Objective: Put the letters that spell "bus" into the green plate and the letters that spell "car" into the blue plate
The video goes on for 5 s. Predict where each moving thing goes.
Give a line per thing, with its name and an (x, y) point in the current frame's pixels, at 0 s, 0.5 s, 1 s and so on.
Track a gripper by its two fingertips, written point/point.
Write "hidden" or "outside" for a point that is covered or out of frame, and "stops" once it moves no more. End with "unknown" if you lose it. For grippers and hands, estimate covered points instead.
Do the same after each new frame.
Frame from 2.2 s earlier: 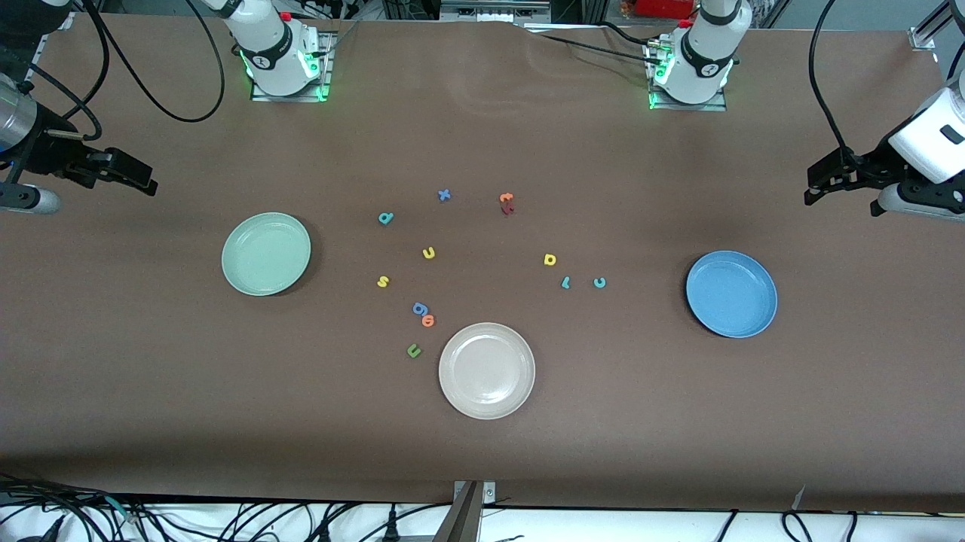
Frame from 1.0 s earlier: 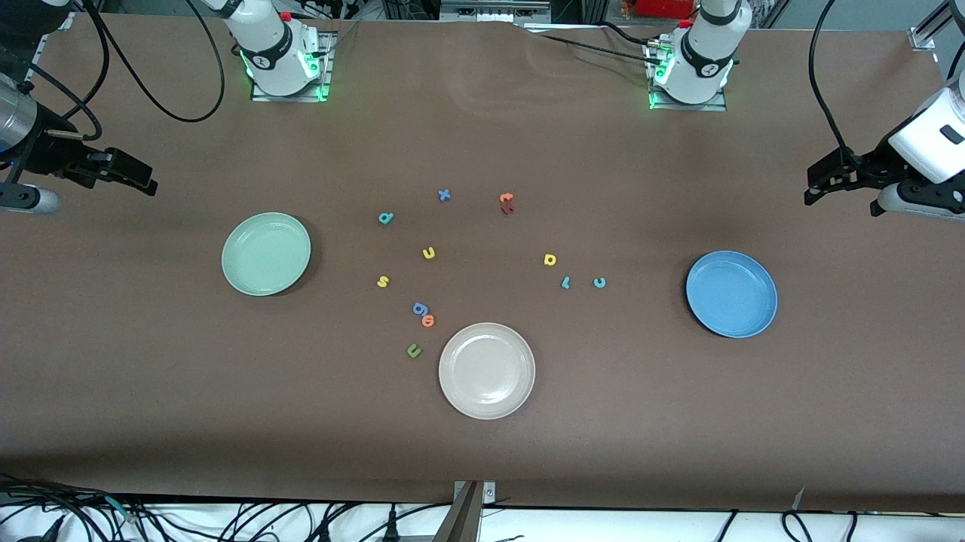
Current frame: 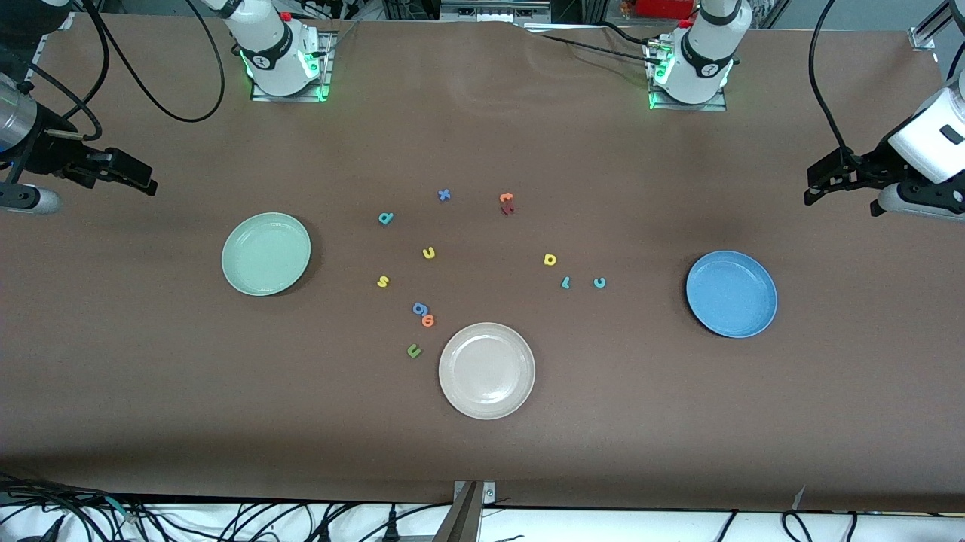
robot's left gripper: (808, 199)/(868, 210) (808, 199)/(868, 210) (809, 199)/(870, 210) (808, 199)/(869, 210) (805, 202)/(865, 212) (758, 234)/(812, 246) (686, 249)/(732, 265) (650, 264)/(692, 278) (610, 272)/(652, 275) (606, 283)/(645, 285) (602, 286)/(641, 289)
robot's right gripper: (96, 183)/(152, 190) (111, 180)/(168, 185) (159, 178)/(214, 177) (277, 214)/(324, 218) (346, 212)/(384, 225) (362, 207)/(395, 221) (381, 209)/(404, 220) (375, 215)/(395, 225) (381, 218)/(390, 223) (349, 227)/(360, 232) (272, 245)/(283, 246)

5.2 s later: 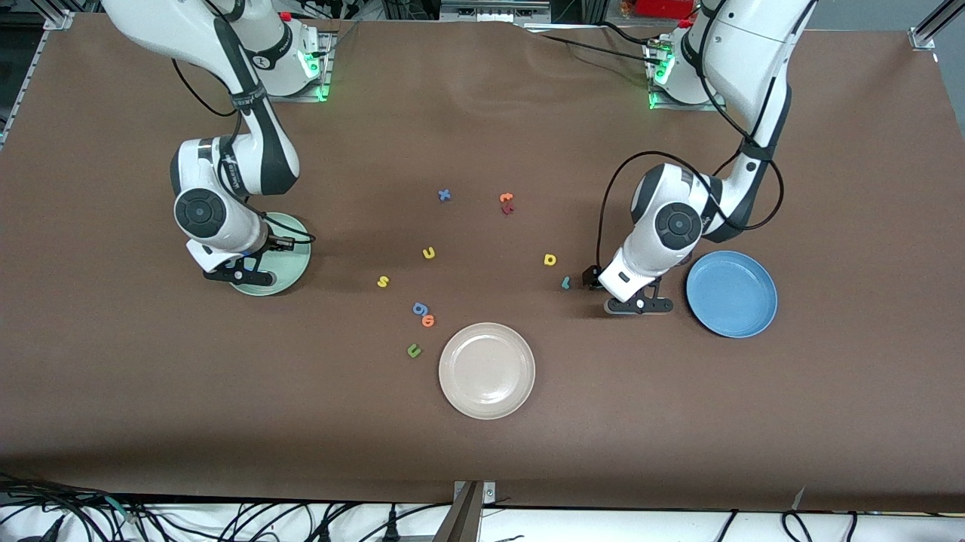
yellow letter s: (383, 282) (383, 282) (383, 282) (383, 282) hidden (383, 282) hidden hidden hidden hidden (244, 253)
robot's left gripper: (591, 284)/(629, 285) (587, 283)/(623, 281) (584, 280)/(610, 278) (587, 279)/(600, 279) (602, 286)/(616, 286) (671, 299)/(685, 303) (698, 293)/(712, 299) (703, 287)/(717, 292) (704, 285)/(720, 292) (688, 282)/(713, 290) (636, 274)/(674, 282)
robot's right gripper: (266, 246)/(277, 248) (258, 247)/(285, 250) (300, 249)/(335, 256) (359, 272)/(380, 279) (377, 281)/(393, 287) (380, 284)/(389, 286) (328, 281)/(337, 283) (263, 257)/(273, 257) (240, 247)/(255, 246) (253, 244)/(292, 247) (332, 244)/(368, 260)

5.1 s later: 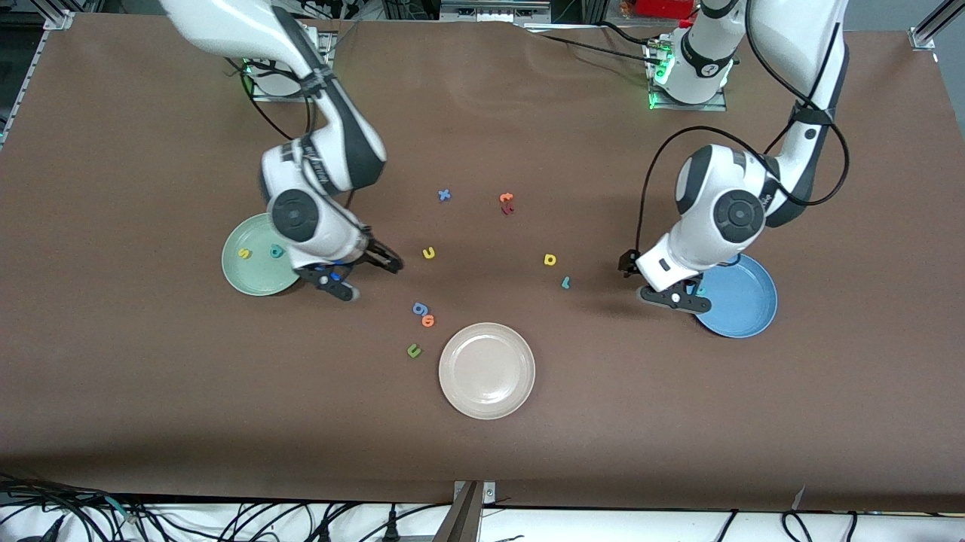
yellow letter u: (428, 253) hidden hidden (428, 253) hidden hidden hidden hidden hidden (262, 250) (262, 250)
robot's left gripper: (626, 272)/(664, 280) (582, 275)/(619, 285) (571, 282)/(604, 291) (560, 282)/(590, 292) (557, 280)/(587, 289) (561, 281)/(585, 289) (569, 285)/(580, 289) (588, 295)/(596, 298) (653, 314)/(660, 318) (701, 315)/(708, 319) (731, 304)/(740, 311)
robot's right gripper: (358, 246)/(392, 265) (412, 252)/(431, 269) (422, 249)/(438, 263) (427, 249)/(438, 258) (400, 256)/(409, 262) (327, 246)/(337, 250) (259, 239)/(270, 241) (244, 240)/(267, 243) (234, 235)/(278, 239) (186, 211)/(240, 212) (165, 197)/(223, 198)

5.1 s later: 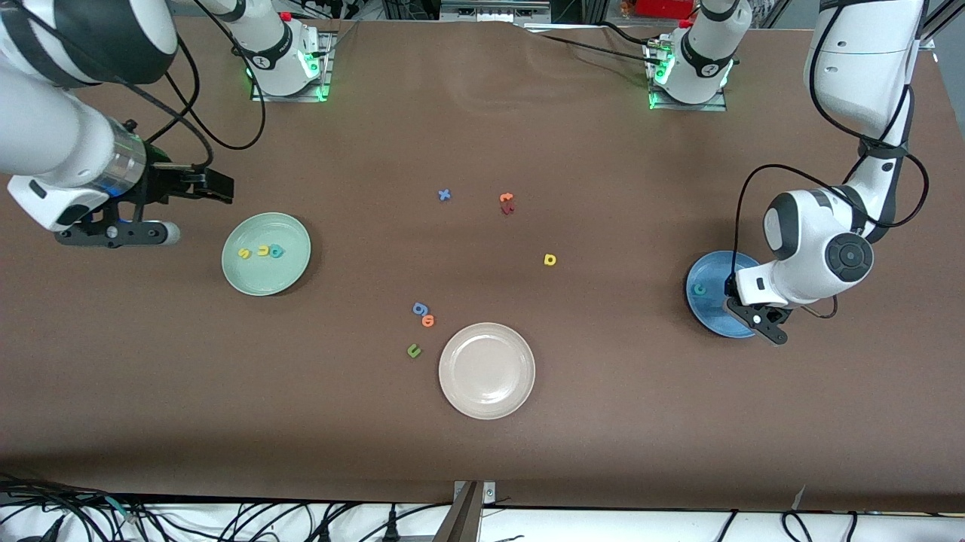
robot's left gripper: (730, 303)/(741, 311) (703, 293)/(724, 307) (616, 266)/(641, 277) (558, 259)/(584, 265) (538, 257)/(563, 262) (538, 261)/(559, 264) (538, 261)/(558, 264) (541, 261)/(558, 264) (545, 260)/(556, 263) (613, 286)/(625, 290) (710, 303)/(722, 310)
robot's right gripper: (168, 197)/(226, 197) (166, 205)/(223, 204) (117, 189)/(173, 191) (110, 182)/(167, 185) stops

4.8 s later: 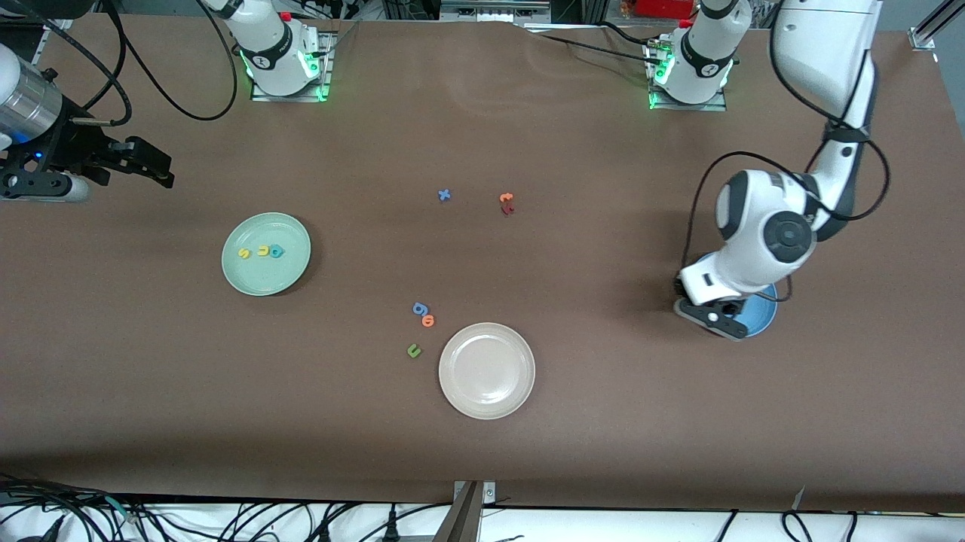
robot's left gripper: (683, 301)/(695, 307) (720, 298)/(731, 305) (712, 294)/(723, 301) (710, 296)/(733, 310) (729, 285)/(770, 311) (764, 266)/(817, 291) (784, 263)/(841, 281) (797, 263)/(851, 259) (835, 245)/(888, 238) (823, 216)/(876, 211) (819, 203)/(870, 199)

